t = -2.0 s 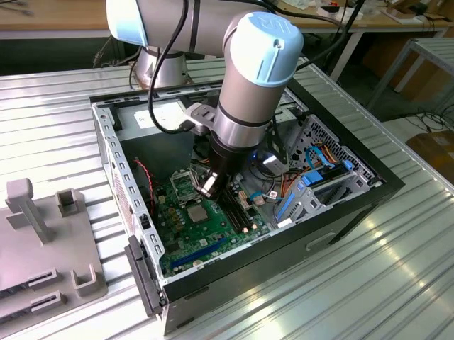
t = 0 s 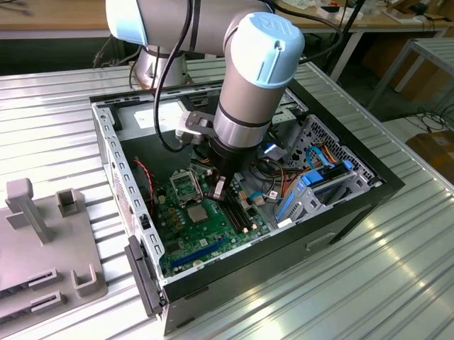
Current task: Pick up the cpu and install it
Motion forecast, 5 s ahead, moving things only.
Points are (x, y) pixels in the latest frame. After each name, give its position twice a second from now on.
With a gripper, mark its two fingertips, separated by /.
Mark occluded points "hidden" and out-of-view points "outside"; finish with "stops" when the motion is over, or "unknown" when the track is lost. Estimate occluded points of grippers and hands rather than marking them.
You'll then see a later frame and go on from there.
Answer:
gripper: (215, 197)/(215, 198) (215, 197)/(215, 197) (215, 197)/(215, 197) (215, 197)/(215, 197) (214, 195)/(214, 195) (213, 192)/(213, 192) (212, 188)/(212, 189) (210, 185)/(210, 185) (209, 181)/(209, 181) stops

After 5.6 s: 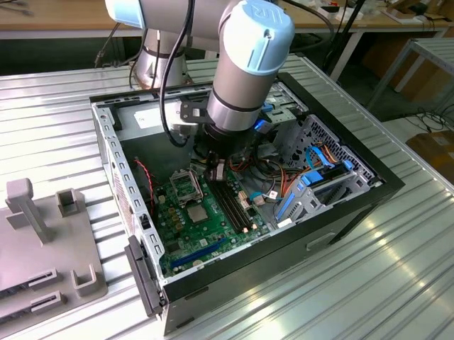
gripper: (210, 178)/(210, 178) (208, 175)/(208, 175) (207, 172)/(207, 172) (206, 170)/(206, 171) (205, 169)/(205, 169) (204, 166)/(204, 167) stops

